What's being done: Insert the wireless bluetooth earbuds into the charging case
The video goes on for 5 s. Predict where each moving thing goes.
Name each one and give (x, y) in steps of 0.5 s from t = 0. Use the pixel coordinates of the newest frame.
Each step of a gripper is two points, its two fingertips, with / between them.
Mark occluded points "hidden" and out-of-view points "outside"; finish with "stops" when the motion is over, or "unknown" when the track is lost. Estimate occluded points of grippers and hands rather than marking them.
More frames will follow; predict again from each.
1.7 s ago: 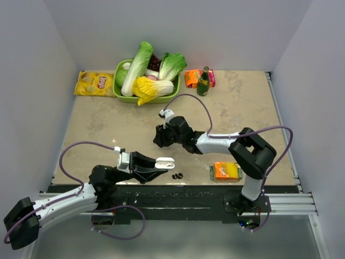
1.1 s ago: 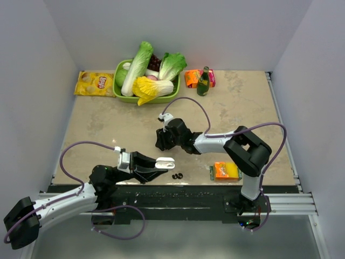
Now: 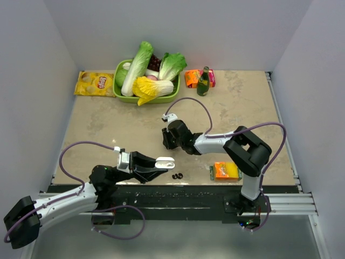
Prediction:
white charging case: (165, 162) (165, 162) (165, 162) (165, 162) (171, 165) (173, 169) (175, 171) stops
white earbud: hidden hidden hidden (185, 123) (184, 144) (179, 164) (175, 176) hidden hidden hidden (180, 172)
robot's left gripper: (167, 163)/(168, 169) (167, 163)/(168, 169) (167, 163)/(168, 169) (167, 162)/(167, 168) (173, 167)/(173, 172) (178, 171)/(178, 176) (179, 172)/(178, 177) (179, 171)/(178, 177) (179, 171)/(178, 177) (179, 170)/(178, 176) (179, 168)/(178, 174)
robot's right gripper: (164, 142)/(166, 141) (164, 143)/(167, 141) (167, 141)/(167, 141) (179, 128)/(180, 128) (185, 148)/(185, 148) (180, 171)/(180, 170) (176, 176)/(176, 175) (174, 171)/(174, 171) (174, 169)/(174, 169) (172, 170)/(173, 168) (172, 169)/(174, 160)

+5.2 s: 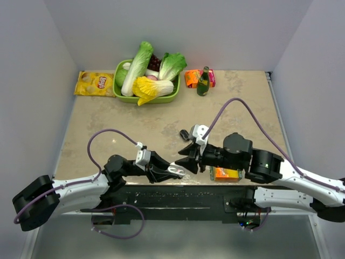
white charging case: (176, 170) (176, 169) (174, 167) (168, 156) (161, 145) (159, 133) (154, 130) stops
robot's left gripper: (178, 169)/(178, 175) (178, 169)/(177, 175) (176, 167)/(176, 173) (176, 166)/(176, 171) (168, 150)/(171, 152) (159, 133)/(163, 133) (152, 132)/(159, 130) (133, 129)/(148, 123) (138, 146)/(150, 144) (147, 143)/(161, 144) (147, 144)/(156, 145)
robot's right gripper: (175, 161)/(178, 152) (180, 149)/(180, 149) (176, 156)/(176, 156) (174, 159)/(174, 159) (186, 147)/(191, 143) (182, 152)/(189, 148) (183, 150)/(191, 146) (182, 150)/(198, 143) (192, 139)/(202, 137) (187, 128)/(192, 128) (188, 126)/(188, 126)

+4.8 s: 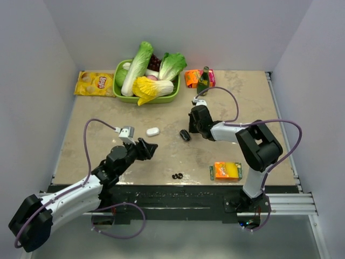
robot's left gripper: (147, 143)/(157, 145) (148, 145)/(158, 147) (147, 145)/(161, 147) (153, 139)/(167, 137) (178, 133)/(195, 136) (170, 137)/(187, 140) (173, 137)/(190, 140) (175, 138)/(192, 137) (174, 138)/(191, 137) stops
robot's right gripper: (190, 126)/(190, 126) (184, 128)/(184, 128) (183, 126)/(190, 125) (194, 115)/(206, 113) (196, 131)/(208, 128) (201, 131)/(214, 128) stops

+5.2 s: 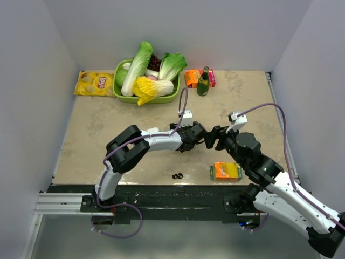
robot's left gripper: (175, 137)/(190, 136) (175, 137)/(188, 136) (167, 140)/(181, 141) (160, 147)/(170, 157) (165, 145)/(173, 158) stops
robot's right gripper: (203, 133)/(216, 130) (203, 133)/(216, 130) (204, 128)/(218, 125) (184, 132)/(199, 123) (170, 150)/(183, 138) (165, 152)/(178, 141) (164, 151)/(178, 141) (165, 150)/(179, 140) (167, 148)/(182, 138) (165, 152)/(179, 141) (167, 152)/(181, 141)

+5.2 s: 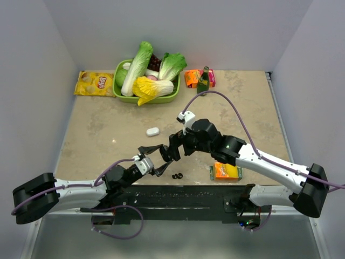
black charging case: (166, 153) (166, 153) (166, 153) (166, 153) (166, 153) (166, 153) (168, 152) (179, 149) hidden hidden hidden
robot's left gripper: (164, 145)/(173, 159) (163, 145)/(173, 159) (164, 145)/(173, 159) (164, 145)/(173, 159) (163, 145)/(173, 159) (163, 144)/(173, 158) (164, 144)/(174, 158) (160, 140)/(175, 156) (167, 144)/(179, 161) (176, 138)/(187, 156) (181, 139)/(189, 156)
robot's right gripper: (167, 151)/(182, 141) (170, 149)/(184, 139) (171, 147)/(185, 137) (165, 150)/(176, 143) (167, 149)/(174, 145) (168, 147)/(170, 146) (170, 147)/(171, 147) (178, 143)/(178, 143) (186, 134)/(186, 134) (191, 134)/(191, 134) (190, 136)/(190, 136)

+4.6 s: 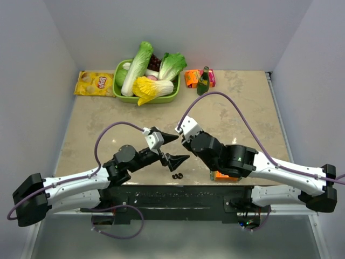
black charging case: hidden hidden hidden hidden hidden hidden (171, 153) (169, 158) (167, 161) (166, 163) (165, 164)
robot's left gripper: (179, 137)/(189, 155) (184, 139)/(190, 157) (188, 142)/(192, 154) (189, 143)/(191, 151) (189, 145)/(190, 150) (184, 146)/(186, 151) (168, 154)/(170, 159) (170, 159)/(171, 165) (170, 161)/(170, 167) (170, 162)/(170, 168) (166, 150)/(168, 169)
robot's right gripper: (191, 135)/(191, 135) (190, 136)/(190, 136) (189, 138)/(189, 138) (189, 138)/(189, 138) (189, 138)/(189, 138) (181, 143)/(192, 132) (182, 149)/(196, 134) (167, 167)/(176, 150) (167, 164)/(171, 156) (168, 160)/(170, 157) (171, 158)/(171, 158)

